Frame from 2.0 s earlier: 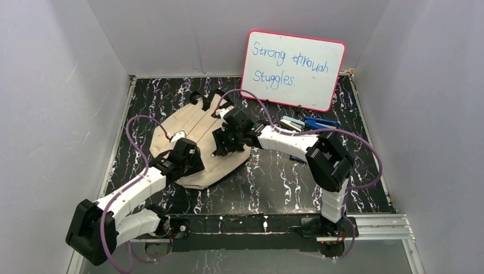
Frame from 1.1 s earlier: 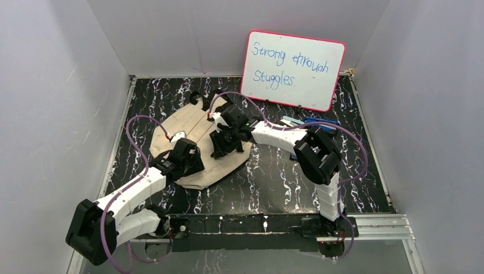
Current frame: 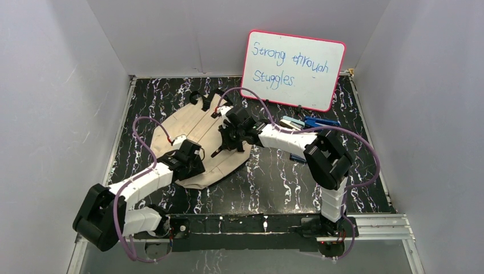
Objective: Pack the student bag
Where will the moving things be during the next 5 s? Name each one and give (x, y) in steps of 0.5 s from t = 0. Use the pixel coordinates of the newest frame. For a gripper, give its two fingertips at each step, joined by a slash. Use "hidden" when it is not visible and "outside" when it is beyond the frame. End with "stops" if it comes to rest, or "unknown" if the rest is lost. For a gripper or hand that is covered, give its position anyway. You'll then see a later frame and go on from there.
dark blue wallet: (300, 151) (300, 151) (300, 151) (300, 151) (300, 151) (300, 151) (300, 151) (300, 151) (281, 149) (255, 150) (237, 151)
robot's left gripper: (188, 173)/(200, 169) (188, 173)/(200, 168) (189, 172)/(201, 166) (190, 158)/(203, 153) (193, 157)/(207, 154) (194, 157)/(208, 154) (195, 157)/(208, 154) (195, 157)/(208, 154) (199, 154)/(212, 150) (215, 142)/(229, 133) (221, 141)/(233, 131)
robot's right gripper: (223, 147)/(223, 147) (241, 131)/(241, 131) (247, 126)/(251, 125) (269, 123)/(284, 122) (300, 140)/(319, 147) (295, 147)/(313, 153) (291, 148)/(309, 153) (292, 150)/(309, 153) (279, 150)/(293, 151) (248, 158)/(258, 154) (229, 159)/(239, 154)

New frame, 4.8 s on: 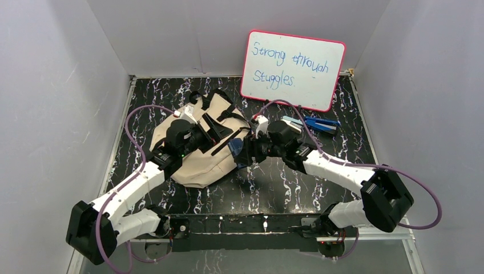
dark blue wallet: (239, 152) (234, 148) (232, 146) (233, 143) (237, 140) (239, 140) (241, 140) (251, 136) (272, 134) (269, 137) (270, 139)
robot's left gripper: (220, 140)/(232, 130) (225, 142)/(231, 137) (226, 141)/(228, 139) (228, 137)/(230, 136) (232, 130)/(233, 131) (234, 131)/(234, 134) (234, 132)/(234, 136) (226, 116)/(235, 123) (214, 147)/(229, 154) (208, 143)/(220, 149) (208, 141)/(220, 147)
robot's right gripper: (235, 159)/(244, 154) (226, 155)/(236, 150) (224, 154)/(236, 147) (236, 152)/(250, 143) (241, 148)/(250, 134) (237, 153)/(239, 142) (238, 148)/(238, 145) (251, 135)/(253, 134) (269, 138)/(272, 138) (266, 142)/(268, 142) (266, 143)/(269, 143)

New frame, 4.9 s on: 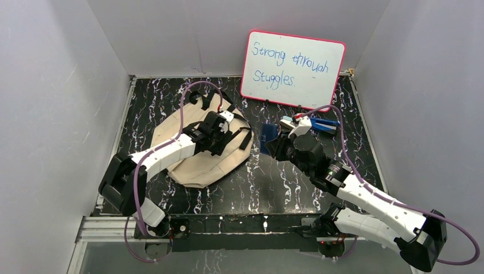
beige backpack: (201, 141) (201, 141) (201, 141) (201, 141) (202, 141) (204, 142) (205, 143) (207, 145) (207, 145) (207, 146) (206, 151)
dark blue wallet: (270, 139) (270, 139) (270, 141) (270, 142) (264, 144) (242, 151) (237, 152) (236, 151) (235, 146) (234, 141) (232, 138)
robot's left gripper: (208, 142)/(220, 148) (211, 141)/(222, 148) (211, 141)/(221, 147) (213, 141)/(216, 143) (215, 142)/(216, 143) (217, 140)/(218, 141) (219, 141)/(220, 142) stops
robot's right gripper: (266, 143)/(269, 143) (266, 143)/(269, 143) (267, 145)/(269, 145) (267, 146)/(269, 146) (262, 146)/(264, 146) (239, 155)/(241, 156) (236, 156)/(238, 157) (234, 153)/(235, 154) (232, 143)/(233, 145) (232, 141)/(233, 143) (226, 137)/(227, 138)

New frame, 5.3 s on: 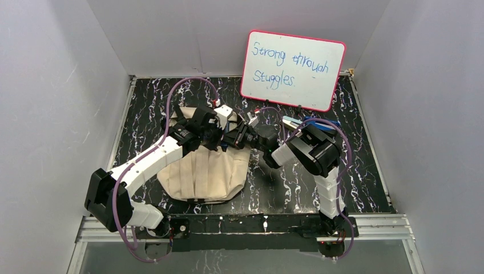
robot's left gripper: (220, 143)/(221, 144) (220, 145)/(221, 146) (220, 147)/(221, 148) (219, 146)/(220, 147) (220, 148)/(221, 148) (221, 149)/(222, 149) (223, 145)/(234, 150) (208, 132)/(220, 132) (211, 122)/(220, 124) (222, 139)/(225, 139) (219, 140)/(222, 140)
robot's right gripper: (218, 136)/(219, 137) (217, 141)/(218, 142) (212, 144)/(213, 145) (212, 142)/(217, 144) (220, 146)/(228, 147) (226, 146)/(229, 147) (242, 135)/(247, 135) (241, 129)/(246, 128) (234, 125)/(240, 124) (223, 125)/(228, 124) (228, 131)/(232, 129)

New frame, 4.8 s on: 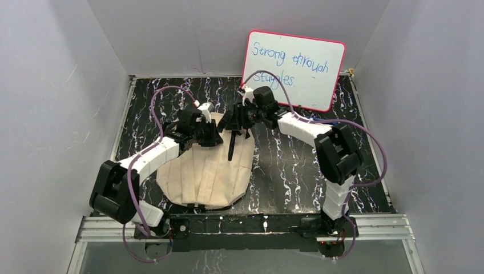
robot's left gripper: (219, 141)/(222, 141) (219, 140)/(222, 140) (219, 139)/(222, 139) (219, 137)/(222, 137) (219, 132)/(224, 132) (219, 128)/(224, 128) stops
robot's right gripper: (226, 128)/(231, 126) (233, 143)/(237, 140) (239, 159)/(243, 156) (252, 148)/(261, 144) (246, 135)/(252, 133) (236, 127)/(242, 125) (235, 128)/(241, 126) (238, 128)/(238, 128) (238, 130)/(238, 130) (240, 143)/(240, 143) (233, 162)/(233, 162)

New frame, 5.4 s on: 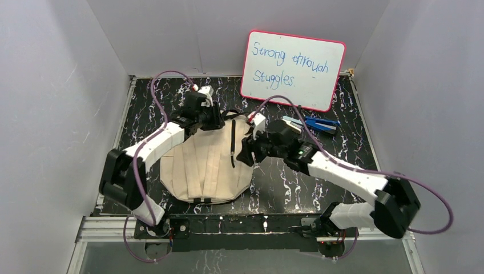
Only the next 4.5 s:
beige backpack: (208, 156) (208, 156) (208, 156) (208, 156) (208, 154) (194, 149) (180, 146) (185, 133) (204, 134) (224, 135)
robot's left gripper: (216, 124)/(224, 123) (174, 116)/(186, 113) (169, 133)/(181, 130) (168, 134)/(180, 131) (163, 134)/(176, 131) (114, 117)/(129, 112) (78, 112)/(97, 105) (100, 102)/(118, 97) (119, 104)/(136, 99) (151, 116)/(166, 112)
robot's right gripper: (236, 158)/(245, 150) (224, 174)/(231, 158) (222, 211)/(220, 193) (221, 198)/(220, 186) (221, 186)/(221, 186) (197, 169)/(197, 169) (162, 160)/(162, 160) (244, 87)/(244, 87) (233, 122)/(233, 122) (258, 145)/(272, 146)

